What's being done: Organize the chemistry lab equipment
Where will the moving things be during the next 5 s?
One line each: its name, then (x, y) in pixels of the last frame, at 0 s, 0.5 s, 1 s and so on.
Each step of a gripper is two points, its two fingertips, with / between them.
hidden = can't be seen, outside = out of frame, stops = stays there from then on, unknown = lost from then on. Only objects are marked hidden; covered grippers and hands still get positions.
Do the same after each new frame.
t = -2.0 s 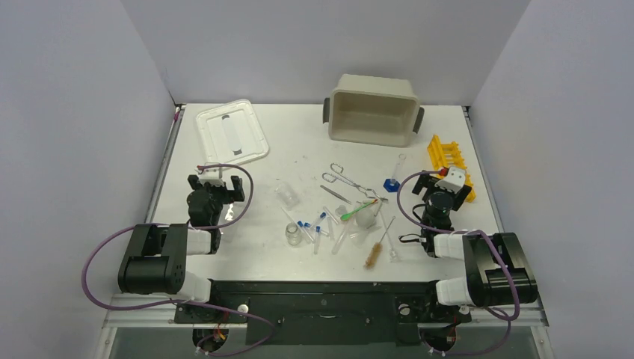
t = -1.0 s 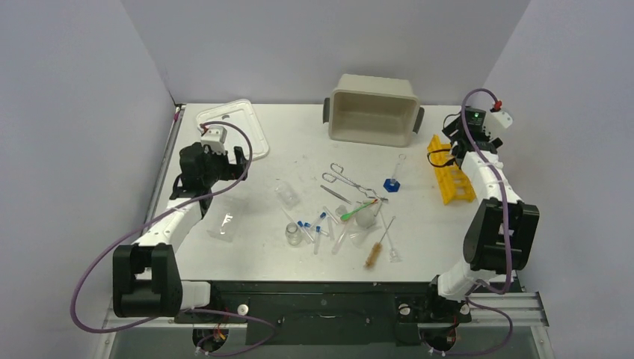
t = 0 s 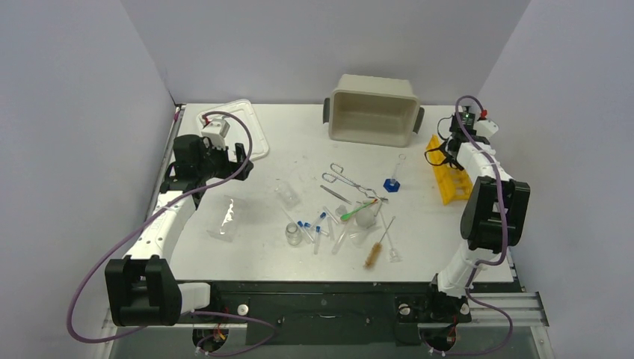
yellow test tube rack: (451, 170) (450, 171) (451, 172) (453, 173) (454, 175) (456, 175) (463, 174) (442, 178) stops
robot's left gripper: (227, 159)/(252, 164) (233, 162)/(258, 169) (234, 162)/(259, 171) (233, 163)/(258, 172) (233, 164)/(259, 174) (231, 162)/(257, 173) (229, 164)/(254, 175) (227, 162)/(253, 174) (225, 159)/(251, 172) (222, 147)/(250, 159) (221, 153)/(249, 163)
robot's right gripper: (450, 154)/(460, 164) (465, 150)/(471, 160) (458, 155)/(462, 162) (460, 159)/(463, 165) (468, 159)/(470, 161) (455, 152)/(457, 154) (465, 155)/(467, 156) (463, 153)/(466, 157) (465, 151)/(470, 156) (451, 115)/(473, 133) (354, 176)/(374, 177)

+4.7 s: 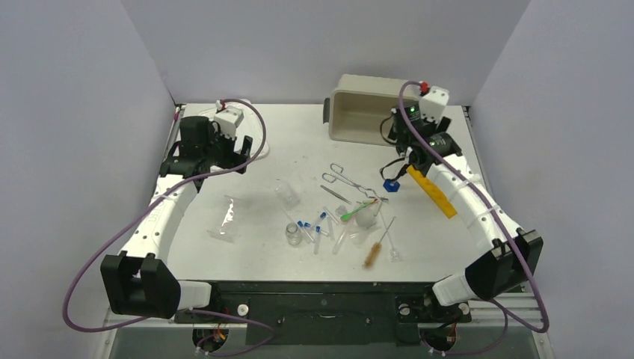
large glass test tube: (342, 236) (342, 236) (342, 236) (342, 236) (342, 235) (337, 222) (324, 175) (315, 151) (310, 152) (306, 153) (301, 158)
robot's left gripper: (222, 147)/(249, 158) (221, 155)/(248, 165) (220, 161)/(247, 173) (220, 161)/(247, 174) (223, 162)/(249, 176) (237, 166)/(262, 182) (275, 170)/(292, 187) (291, 174)/(302, 188) (298, 177)/(300, 180) stops
robot's right gripper: (403, 131)/(427, 140) (335, 208)/(355, 208) (324, 225)/(340, 227) (334, 228)/(351, 231) (341, 227)/(346, 228) (339, 218)/(345, 219) (323, 185)/(329, 185) (300, 160)/(306, 161) (294, 157)/(299, 158) (301, 132)/(320, 136) (305, 139)/(323, 141)

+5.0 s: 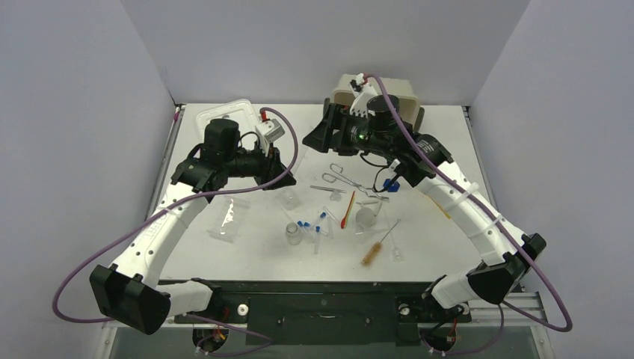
large glass test tube: (301, 159) (301, 160) (300, 160) (338, 164) hidden hidden hidden hidden hidden hidden hidden
robot's left gripper: (294, 177)/(296, 180) (295, 178)/(297, 181) (294, 179)/(296, 182) (284, 166)/(299, 183) (256, 153)/(275, 160) (250, 151)/(272, 160) (252, 154)/(274, 160) (252, 152)/(273, 159) (250, 154)/(271, 160) stops
robot's right gripper: (304, 141)/(322, 142) (304, 139)/(314, 141) (302, 137)/(308, 138) (328, 137)/(333, 138) (452, 144)/(458, 147) (471, 141)/(477, 145) (467, 132)/(472, 136) (465, 130)/(471, 134) (462, 135)/(467, 138) (460, 139)/(465, 142) (452, 152)/(457, 155)

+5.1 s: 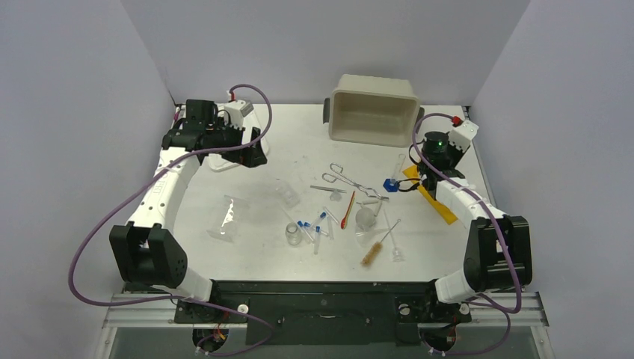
small glass test tube: (332, 215) (332, 215) (332, 215) (332, 215) hidden hidden hidden hidden hidden (304, 168) (301, 165)
robot's left gripper: (244, 151)/(266, 160) (242, 151)/(264, 160) (238, 153)/(261, 163) (224, 171)/(249, 183) (219, 185)/(244, 198) (227, 181)/(251, 193) (230, 181)/(253, 192) (231, 179)/(253, 191) (238, 175)/(260, 188) (274, 169)/(290, 183) (284, 158)/(298, 171)
robot's right gripper: (451, 152)/(456, 156) (441, 152)/(459, 164) (435, 121)/(460, 141) (348, 199)/(370, 200) (334, 222)/(345, 219) (333, 211)/(343, 208) (324, 204)/(332, 202) (325, 208)/(333, 206) (328, 202)/(331, 201) (316, 154)/(320, 153) (292, 150)/(296, 150)

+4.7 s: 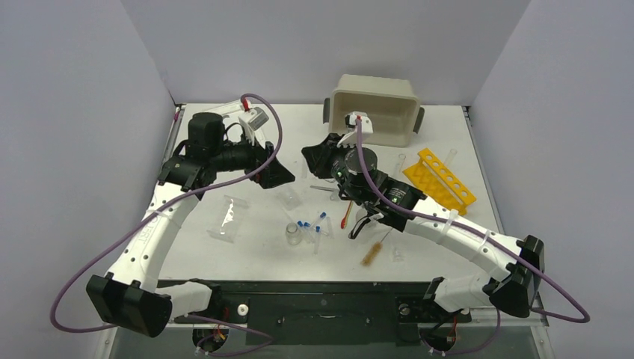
small glass test tube: (304, 168) (299, 162) (293, 156) (288, 154) (285, 169) (284, 173) (284, 175) hidden hidden hidden hidden
robot's left gripper: (280, 162)/(295, 176) (287, 160)/(297, 169) (290, 166)/(291, 167) (285, 176)/(286, 177) (286, 179)/(287, 182) (286, 181)/(287, 183) (286, 182)/(287, 184) (279, 169)/(292, 192) (261, 164)/(279, 182) (253, 165)/(273, 180) (254, 168)/(273, 182)
robot's right gripper: (304, 149)/(308, 149) (286, 149)/(290, 149) (285, 148)/(289, 148) (287, 138)/(305, 137) (284, 161)/(298, 160) (282, 167)/(290, 167) (283, 168)/(287, 168) (304, 173)/(307, 173) (391, 162)/(396, 163) (432, 162)/(436, 163) (432, 159)/(436, 160)

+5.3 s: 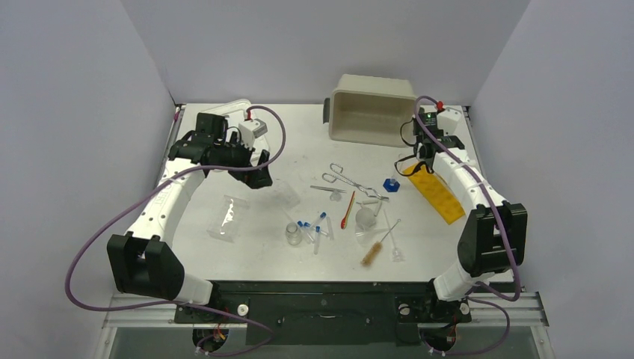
small glass test tube: (330, 228) (330, 228) (330, 228) (330, 228) (330, 228) (330, 228) (330, 228) (330, 223) (332, 206) (307, 167) (290, 161)
robot's left gripper: (253, 168)/(272, 182) (251, 167)/(271, 181) (250, 167)/(270, 181) (249, 166)/(268, 180) (247, 164)/(267, 178) (246, 165)/(266, 180) (244, 165)/(265, 180) (244, 166)/(264, 182) (249, 165)/(269, 179) (271, 152)/(286, 166) (289, 159)/(298, 172)
robot's right gripper: (431, 157)/(435, 159) (430, 158)/(434, 160) (429, 164)/(433, 165) (424, 163)/(438, 170) (374, 170)/(386, 172) (337, 209)/(347, 207) (324, 221)/(331, 219) (328, 221)/(332, 220) (331, 197)/(335, 197) (304, 150)/(308, 150) (289, 144)/(293, 144)

